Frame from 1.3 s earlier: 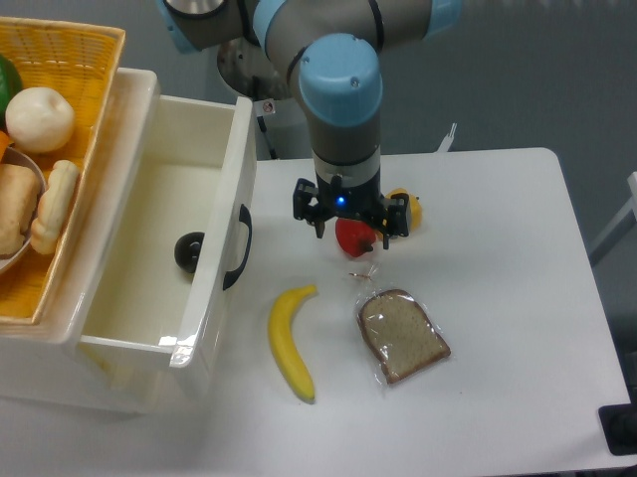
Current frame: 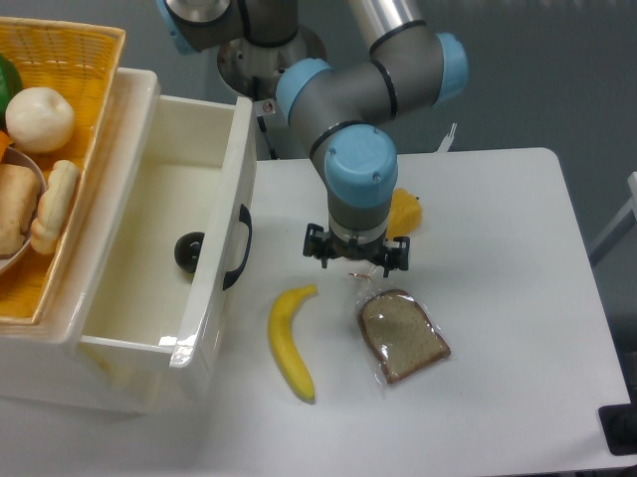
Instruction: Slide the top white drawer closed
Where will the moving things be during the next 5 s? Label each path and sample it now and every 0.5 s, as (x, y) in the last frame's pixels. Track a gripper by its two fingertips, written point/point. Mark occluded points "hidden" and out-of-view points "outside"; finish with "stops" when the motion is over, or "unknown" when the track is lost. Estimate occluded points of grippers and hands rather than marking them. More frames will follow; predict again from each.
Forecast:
white drawer with black handle: (175, 236) (175, 236) (175, 236) (170, 236) (158, 234) (134, 230) (120, 228) (111, 227) stops
gripper: (383, 269)/(328, 260) (355, 288)/(301, 281) (337, 283)/(283, 274) (320, 283)/(266, 272) (303, 285)/(248, 271) (276, 282)/(220, 265) (262, 282)/(207, 264) (255, 282)/(200, 263) (271, 283)/(215, 265) (356, 280)/(298, 266) (423, 262)/(368, 237)

